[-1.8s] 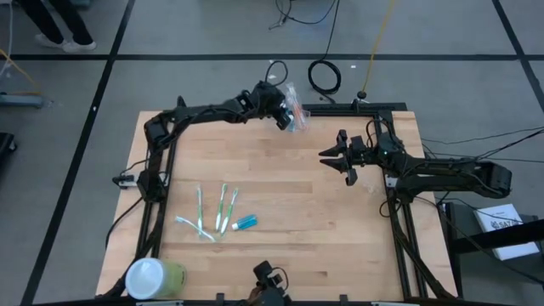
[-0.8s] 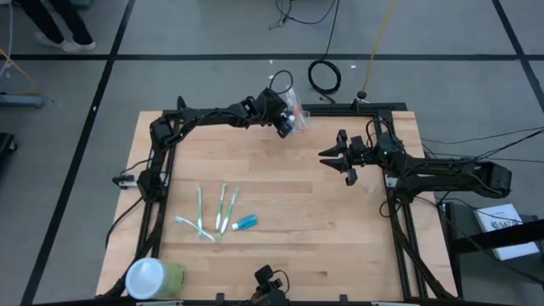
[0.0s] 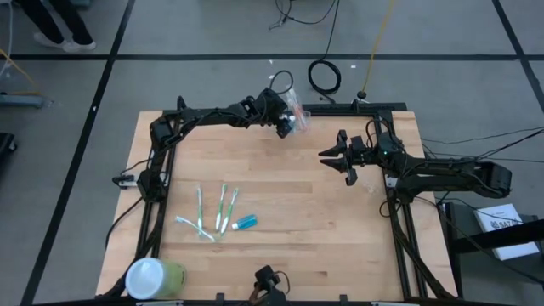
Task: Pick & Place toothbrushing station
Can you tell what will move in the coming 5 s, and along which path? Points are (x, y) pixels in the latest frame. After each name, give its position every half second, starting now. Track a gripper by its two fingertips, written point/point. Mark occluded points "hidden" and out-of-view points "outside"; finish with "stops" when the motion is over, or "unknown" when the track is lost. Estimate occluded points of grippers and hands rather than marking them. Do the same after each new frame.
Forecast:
blue toothpaste tube: (245, 223) (245, 223) (245, 223) (245, 223) (245, 223) (245, 223) (245, 223) (246, 219) (249, 215) (263, 200) (273, 178)
robot's left gripper: (282, 112)/(289, 121) (279, 104)/(286, 115) (263, 134)/(265, 148) (239, 184)/(242, 198) (239, 219)/(241, 233) (237, 219)/(240, 233) (236, 218)/(239, 229) (238, 217)/(240, 223) (242, 213)/(243, 219) (256, 194)/(256, 200) (265, 171)/(264, 177)
robot's right gripper: (320, 159)/(319, 153) (320, 159)/(319, 153) (320, 159)/(319, 153) (320, 159)/(319, 154) (321, 158)/(319, 153) (321, 158)/(319, 153) (321, 158)/(320, 153) (321, 158)/(320, 153) (321, 158)/(319, 153) (316, 164)/(316, 159) (295, 178)/(296, 166)

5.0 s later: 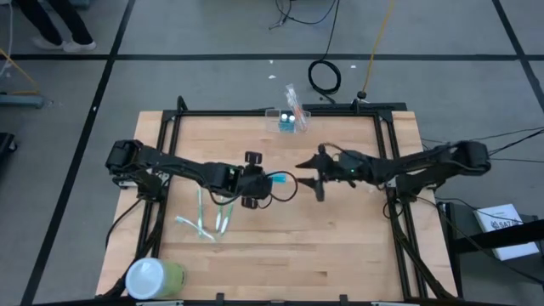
blue toothpaste tube: (273, 178) (281, 162) (281, 162) (281, 161) (282, 156) (287, 147) (294, 143) (295, 147) (295, 149) stops
robot's left gripper: (265, 171)/(264, 177) (272, 156)/(272, 162) (272, 156)/(272, 161) (273, 155)/(273, 161) (279, 154)/(283, 172) (278, 146)/(285, 167) (273, 126)/(283, 146) (280, 137)/(281, 154) (286, 134)/(288, 150) (287, 136)/(288, 152) (283, 133)/(284, 150)
robot's right gripper: (295, 178)/(296, 166) (287, 166)/(288, 157) (286, 165)/(287, 160) (286, 164)/(287, 160) (286, 163)/(287, 159) (293, 149)/(293, 144) (301, 145)/(301, 140) (301, 150)/(301, 144) (301, 153)/(301, 147) stops

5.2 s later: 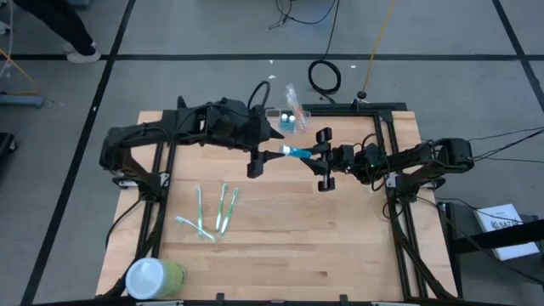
blue toothpaste tube: (296, 152) (296, 152) (296, 152) (294, 149) (287, 129) (279, 106) (279, 105) (282, 110) stops
robot's left gripper: (283, 135)/(284, 152) (286, 138)/(286, 155) (286, 145)/(286, 152) (286, 143)/(286, 150) (273, 118)/(276, 124) (271, 100)/(274, 105) (272, 98)/(274, 102) (277, 108)/(280, 112) (276, 108)/(279, 113) (275, 107)/(281, 117) (266, 98)/(272, 107)
robot's right gripper: (302, 157)/(301, 151) (302, 156)/(301, 151) (302, 156)/(301, 151) (298, 156)/(298, 148) (302, 157)/(306, 142) (312, 153)/(318, 140) stops

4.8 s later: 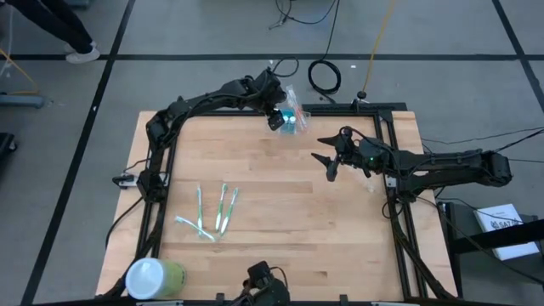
blue toothpaste tube: (284, 112) (285, 112) (285, 113) (292, 114) (297, 117) stops
robot's left gripper: (275, 106)/(280, 116) (263, 95)/(270, 102) (269, 104)/(274, 111) (275, 105)/(280, 112) (281, 106)/(286, 114) (281, 105)/(285, 113) (256, 141)/(258, 150) (215, 184)/(222, 188) (192, 191)/(201, 191) (191, 193)/(200, 193) (194, 192)/(196, 192)

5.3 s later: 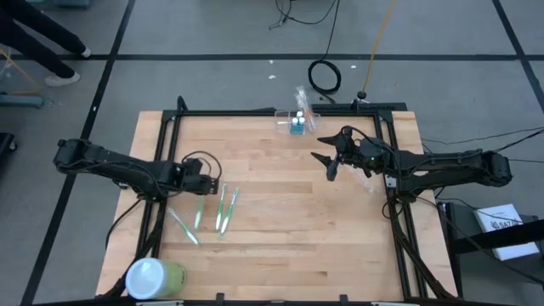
wrapped green toothbrush: (201, 205) (237, 159) (258, 141) (268, 142) (272, 146) (276, 136) (280, 123) (282, 111) stops
robot's left gripper: (204, 183)/(206, 183) (241, 141)/(242, 143) (259, 124)/(260, 126) (273, 128)/(274, 131) (277, 134)/(277, 136) (277, 134)/(277, 136) (272, 122)/(274, 131) (264, 115)/(268, 131) stops
robot's right gripper: (312, 152)/(318, 139) (309, 155)/(314, 142) (290, 153)/(293, 140) (283, 137)/(285, 124) (276, 143)/(277, 133) (272, 144)/(272, 139) (274, 135)/(274, 134) (286, 98)/(286, 98) (281, 102)/(282, 101) (281, 103)/(285, 98) (283, 108)/(289, 99)

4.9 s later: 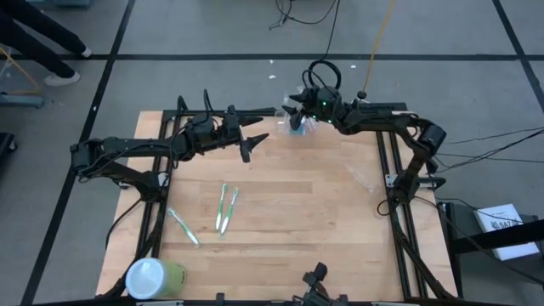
wrapped green toothbrush: (229, 212) (229, 212) (229, 212) (229, 212) (229, 212) (229, 212) (229, 212) (237, 211) (243, 210) stops
robot's left gripper: (263, 118)/(269, 133) (263, 121)/(268, 136) (225, 164)/(233, 176) (187, 208)/(202, 211) (171, 229)/(188, 225) (178, 232)/(194, 227) (194, 230)/(209, 227) (207, 212)/(221, 210) (191, 228)/(192, 228) (174, 231)/(174, 231) (191, 218)/(191, 218)
robot's right gripper: (283, 106)/(290, 97) (283, 105)/(290, 96) (292, 133)/(295, 121) (298, 142)/(300, 130) (301, 147)/(303, 135) (307, 153)/(308, 141) stops

